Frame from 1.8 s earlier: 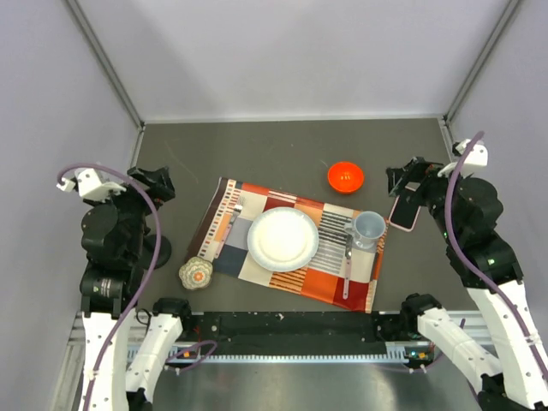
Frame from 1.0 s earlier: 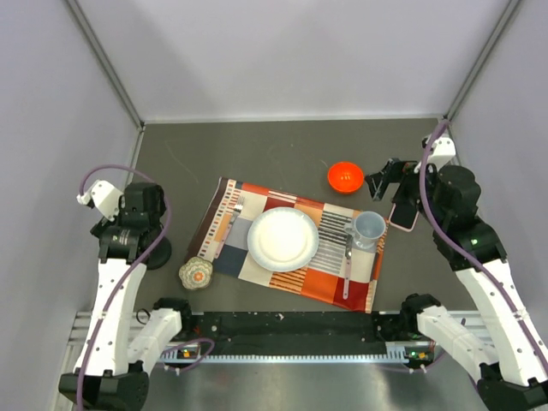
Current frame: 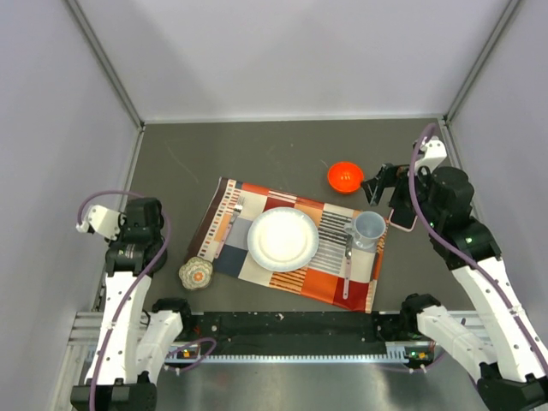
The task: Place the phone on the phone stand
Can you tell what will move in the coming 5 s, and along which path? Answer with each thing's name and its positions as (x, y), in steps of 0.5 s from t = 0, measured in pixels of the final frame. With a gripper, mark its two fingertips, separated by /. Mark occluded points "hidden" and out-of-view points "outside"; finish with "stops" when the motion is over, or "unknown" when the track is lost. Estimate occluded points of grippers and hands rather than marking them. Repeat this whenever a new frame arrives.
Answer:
black phone stand: (146, 247) (152, 227) (195, 188) (243, 161) (275, 160) (279, 163) (279, 164) (280, 163) (280, 162) (281, 161) (272, 161)
robot's left gripper: (135, 236)/(138, 229) (142, 219)/(146, 213) (160, 176)/(164, 170) (234, 139)/(239, 138) (267, 146)/(273, 146) (273, 144)/(277, 146) (270, 146)/(273, 149) (271, 144)/(274, 146) (263, 135)/(275, 142) (271, 140)/(271, 141) (266, 139)/(269, 141)
robot's right gripper: (363, 181)/(394, 178) (361, 181)/(391, 177) (363, 181)/(393, 177) (361, 181)/(391, 178) (362, 182)/(391, 179) (361, 184)/(390, 182) (360, 185)/(389, 183) (359, 190)/(387, 189) (355, 195)/(383, 193) (352, 195)/(380, 195) (371, 186)/(401, 194)

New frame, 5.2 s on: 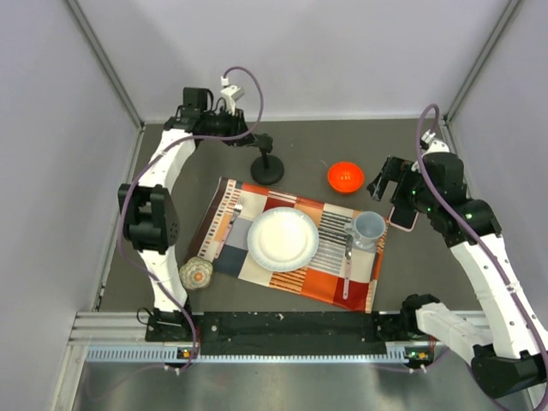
black phone stand: (266, 161) (215, 133) (205, 148) (194, 163) (189, 175) stops
robot's left gripper: (253, 138)/(256, 139) (202, 116)/(206, 117) (187, 145)/(192, 146) (180, 147)/(184, 148) (175, 145)/(188, 147) (143, 143)/(172, 134) (159, 165)/(186, 150) (162, 167)/(188, 153) (168, 170)/(193, 156) (160, 156)/(188, 142) (168, 166)/(195, 155)
robot's right gripper: (370, 186)/(400, 194) (362, 198)/(392, 202) (346, 214)/(371, 214) (345, 213)/(369, 212) (346, 209)/(370, 208) (348, 209)/(372, 207) (347, 211)/(372, 208) (347, 213)/(371, 210) (348, 213)/(372, 209) (350, 207)/(376, 209) (350, 204)/(377, 204)

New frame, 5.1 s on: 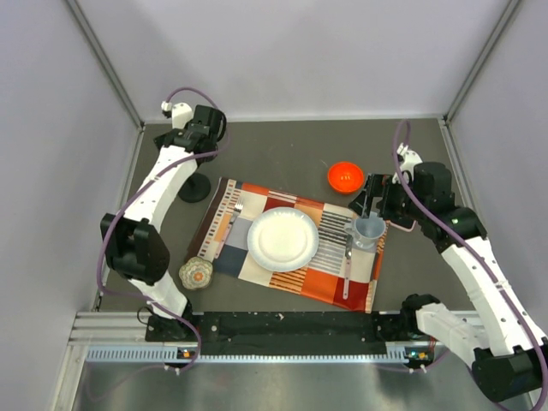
robot's left gripper: (168, 167)/(195, 155) (165, 169)/(191, 157) (177, 178)/(177, 177) (178, 174)/(202, 170) (174, 164)/(192, 162) (176, 168)/(185, 168) (173, 166)/(189, 165) (231, 185)/(253, 192) (250, 215)/(267, 229) (258, 223)/(273, 243) (256, 223)/(272, 243)
robot's right gripper: (350, 204)/(377, 204) (350, 204)/(376, 204) (349, 205)/(375, 204) (349, 205)/(374, 204) (349, 206)/(374, 204) (349, 206)/(374, 204) (349, 206)/(374, 204) (379, 190)/(409, 201) (395, 197)/(424, 207) (393, 205)/(421, 213) (390, 210)/(416, 217)

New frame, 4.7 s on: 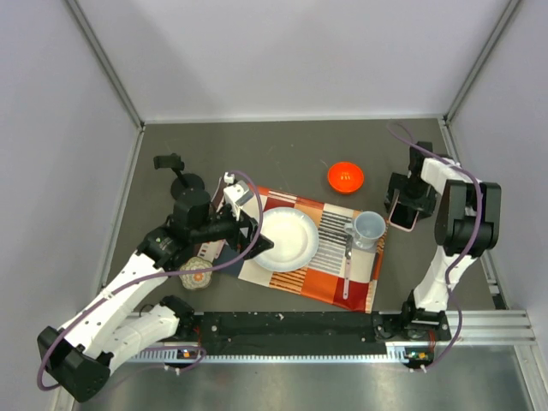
phone in pink case: (406, 209) (406, 209) (406, 208) (411, 189) (415, 169) (375, 179) (324, 206) (281, 227) (276, 229) (272, 219) (262, 204)
robot's left gripper: (257, 224)/(273, 243) (256, 223)/(273, 243) (256, 223)/(272, 242) (256, 224)/(273, 243) (256, 224)/(273, 243) (254, 220)/(274, 235) (248, 184)/(267, 196) (272, 209)/(284, 218) (278, 226)/(282, 230) (275, 227)/(276, 227) (245, 205)/(247, 206)
robot's right gripper: (390, 211)/(417, 219) (391, 210)/(416, 218) (398, 210)/(415, 215) (416, 189)/(436, 194) (415, 174)/(437, 179) (343, 184)/(359, 168) (315, 227)/(318, 202) (299, 235)/(294, 211) (297, 237)/(289, 213) (295, 236)/(289, 201) (298, 199)/(316, 175)

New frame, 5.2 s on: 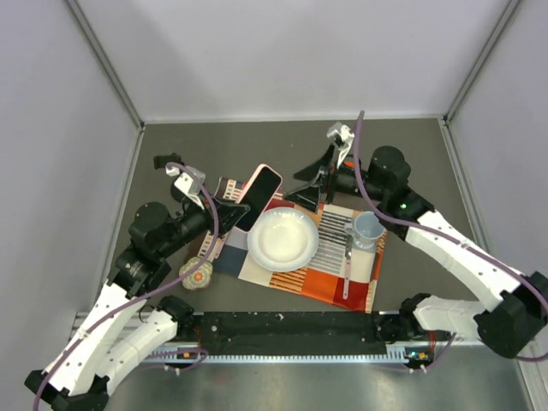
phone in pink case: (258, 198) (265, 199) (271, 201) (274, 203) (273, 204) (272, 205) (273, 211) (271, 220) (248, 207) (233, 195) (229, 193)
robot's left gripper: (247, 204)/(248, 205) (257, 205)/(258, 206) (261, 207)/(262, 208) (260, 207)/(261, 208) (260, 208)/(261, 209) (261, 211)/(261, 212) (244, 200)/(257, 209) (165, 203)/(192, 195) (140, 197)/(155, 186) (143, 183)/(156, 177) (148, 166)/(162, 163)
robot's right gripper: (284, 194)/(294, 175) (279, 193)/(278, 184) (281, 191)/(281, 190) (289, 185)/(288, 170) (281, 186)/(280, 183) (281, 192)/(280, 191) (282, 194)/(281, 193) (284, 213)/(285, 211) (255, 191)/(255, 189) (242, 182)/(241, 180) (238, 181)/(238, 179)

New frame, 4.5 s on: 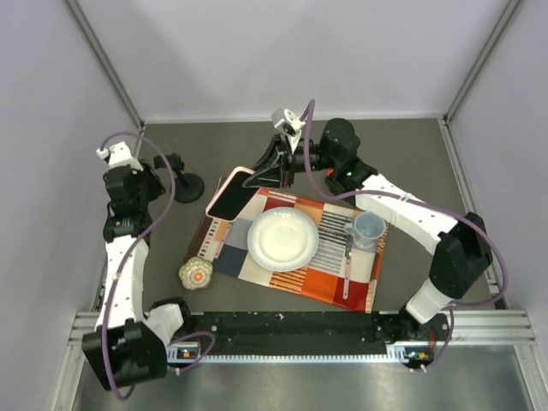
black phone stand: (181, 178) (181, 178) (181, 178) (181, 178) (183, 178) (188, 179) (190, 182) (191, 185) stops
phone in pink case: (233, 194) (229, 193) (225, 192) (221, 189) (216, 189) (204, 190) (196, 191) (189, 192) (186, 189) (189, 188) (192, 187)
robot's left gripper: (143, 183)/(156, 177) (148, 166)/(162, 163) (149, 165)/(160, 164) (153, 164)/(160, 163) (155, 162)/(158, 162) (166, 165)/(168, 165) (168, 169)/(170, 170) (174, 172)/(176, 173) (179, 173)/(181, 174) (184, 174)/(185, 176) (188, 174)/(189, 175)
robot's right gripper: (241, 182)/(241, 180) (238, 181)/(238, 179) (233, 181)/(233, 179) (229, 178)/(228, 176) (225, 173)/(225, 172) (203, 181)/(202, 179) (184, 191)/(183, 189) (188, 196)/(187, 194) (191, 182)/(190, 180) (194, 183)/(192, 181) (197, 180)/(196, 178)

